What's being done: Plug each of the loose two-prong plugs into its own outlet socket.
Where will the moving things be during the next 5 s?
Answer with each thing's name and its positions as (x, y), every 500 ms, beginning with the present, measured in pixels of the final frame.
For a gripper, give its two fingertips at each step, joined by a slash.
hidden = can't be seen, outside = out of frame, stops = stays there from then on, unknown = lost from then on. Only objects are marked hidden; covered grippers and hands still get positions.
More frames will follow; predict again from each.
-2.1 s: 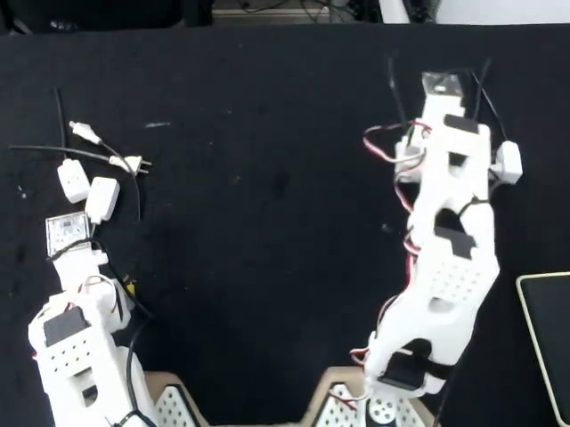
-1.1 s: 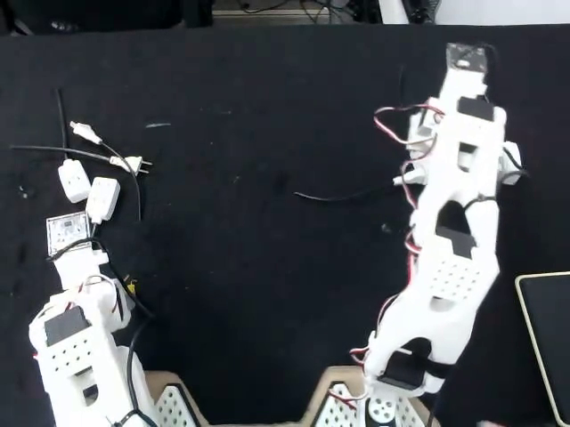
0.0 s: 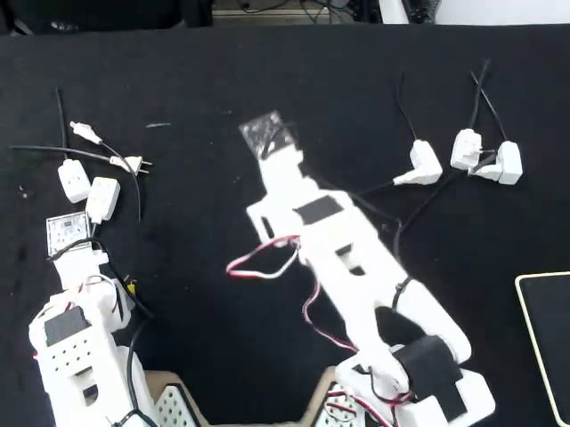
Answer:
left gripper: (130, 285)/(114, 288) (109, 249)/(90, 247) (89, 217)/(64, 213) (93, 210)/(67, 205) (111, 193)/(82, 189) (119, 189)/(87, 188) (119, 198)/(89, 193) (119, 208)/(90, 197) (119, 207)/(92, 196) (124, 216)/(100, 205) (167, 258)/(144, 246)
right gripper: (265, 219)/(296, 201) (258, 224)/(290, 203) (250, 224)/(294, 196) (247, 223)/(291, 197) (243, 225)/(287, 199) (242, 226)/(287, 199) (242, 226)/(287, 199) (242, 226)/(287, 199) (242, 226)/(287, 199) (257, 218)/(302, 194) (307, 193)/(354, 181)

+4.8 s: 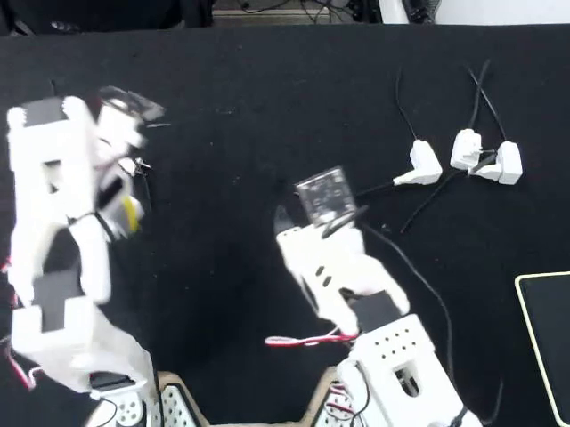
white outlet socket with black cord: hidden (187, 283) (213, 289) (215, 285) (209, 281) (209, 280) (214, 284) (235, 297) (242, 287) (256, 270) (256, 270)
left gripper: (134, 228)/(110, 219) (204, 290)/(183, 274) (214, 300)/(196, 284) (181, 306)/(165, 291) (164, 283)/(147, 270) (170, 278)/(154, 268) (191, 277)/(175, 270) (218, 280)/(200, 272) (230, 303)/(218, 284) (242, 290)/(226, 272) (163, 197)/(144, 194)
right gripper: (280, 206)/(325, 187) (334, 179)/(383, 174) (331, 176)/(382, 172) (328, 178)/(379, 174) (323, 180)/(373, 174) (319, 182)/(369, 175) (318, 183)/(368, 176) (320, 183)/(370, 176) (330, 182)/(379, 177) (343, 179)/(393, 177) (342, 179)/(392, 177)

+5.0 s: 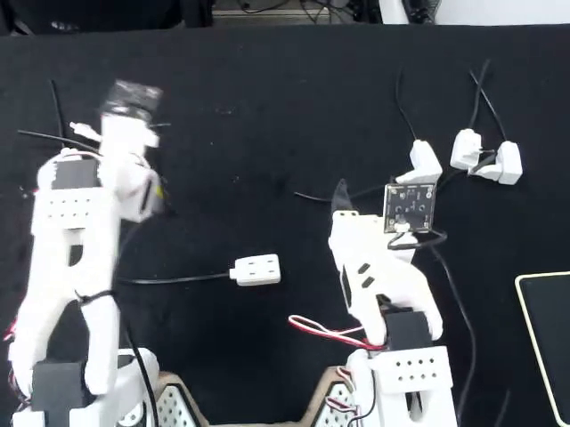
white two-prong plug with black cord: (86, 132) (86, 132) (86, 132) hidden hidden hidden hidden (143, 231) (143, 231) (143, 232) (159, 234)
left gripper: (163, 197)/(144, 194) (147, 164)/(123, 167) (159, 174)/(134, 176) (145, 192)/(128, 188) (139, 209)/(126, 202) (145, 225)/(130, 216) (151, 241)/(133, 231) (158, 248)/(135, 235) (161, 231)/(133, 217) (158, 234)/(134, 219) (173, 238)/(156, 224)

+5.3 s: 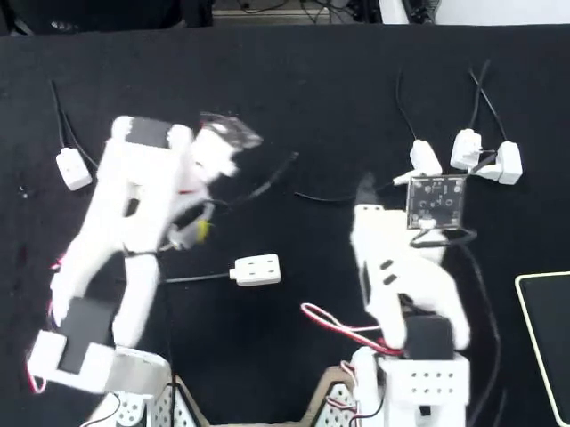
white two-prong plug with black cord: (183, 237) (279, 309) (279, 317) (279, 317) (279, 317) hidden hidden hidden hidden hidden (211, 248)
left gripper: (201, 237)/(185, 224) (297, 314)/(287, 300) (282, 305)/(268, 290) (212, 251)/(191, 243) (164, 252)/(144, 249) (116, 246)/(100, 250) (117, 246)/(101, 250) (155, 255)/(137, 257) (162, 268)/(144, 268) (154, 267)/(136, 267) (148, 257)/(130, 257)
right gripper: (369, 173)/(419, 176) (451, 254)/(492, 258) (438, 268)/(477, 269) (354, 284)/(382, 263) (299, 324)/(309, 291) (287, 331)/(288, 298) (290, 332)/(281, 303) (288, 326)/(281, 306) (274, 319)/(274, 302) (243, 291)/(249, 274) (214, 261)/(224, 245)

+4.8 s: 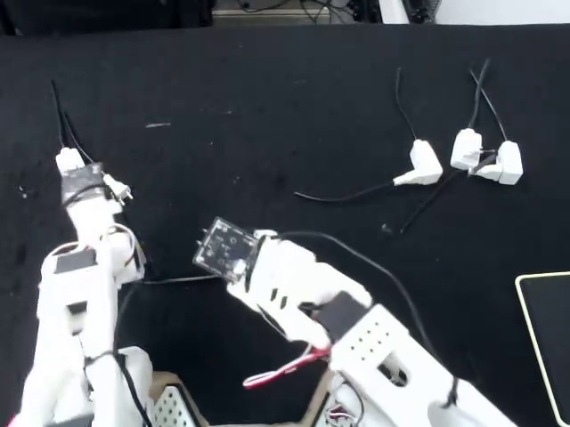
white two-prong plug with black cord: (216, 246) (202, 250) (195, 254) (196, 256) (195, 260) (195, 264) (196, 267) (197, 268) (197, 267) (198, 265) (208, 265)
left gripper: (142, 263)/(125, 264) (157, 247)/(137, 246) (166, 238)/(145, 236) (172, 231)/(145, 230) (178, 231)/(153, 230) (178, 238)/(160, 237) (178, 242)/(162, 240) (182, 246)/(166, 242) (186, 249)/(172, 245) (191, 252)/(177, 247) (173, 246)/(155, 243)
right gripper: (219, 259)/(229, 243) (206, 264)/(216, 248) (198, 268)/(209, 252) (200, 270)/(211, 254) (199, 273)/(209, 257) (197, 277)/(208, 261) (197, 280)/(209, 264) (196, 281)/(209, 264) (197, 280)/(210, 263) (198, 278)/(210, 262) (206, 273)/(218, 258)

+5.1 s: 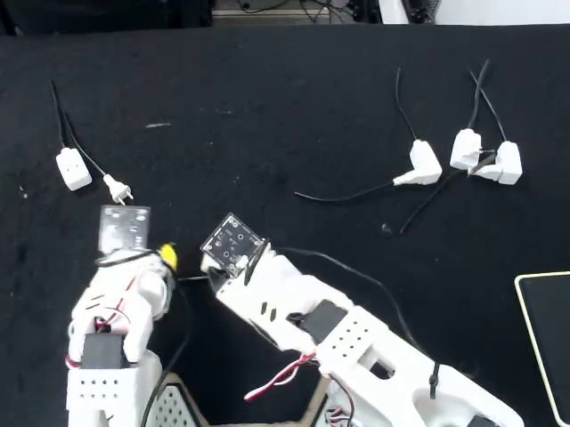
white two-prong plug with black cord: (211, 265) hidden hidden hidden hidden hidden (266, 262) (262, 265) (261, 265) hidden hidden
left gripper: (168, 245)/(150, 242) (157, 241)/(138, 239) (157, 241)/(138, 239) (168, 242)/(150, 240) stops
right gripper: (208, 271)/(220, 257) (240, 279)/(249, 263) (264, 263)/(273, 247) (263, 270)/(272, 254) (262, 270)/(271, 254) (263, 270)/(273, 254) (265, 271)/(276, 255) (260, 273)/(270, 257) (259, 272)/(269, 256) (260, 271)/(270, 254) (267, 273)/(278, 254)

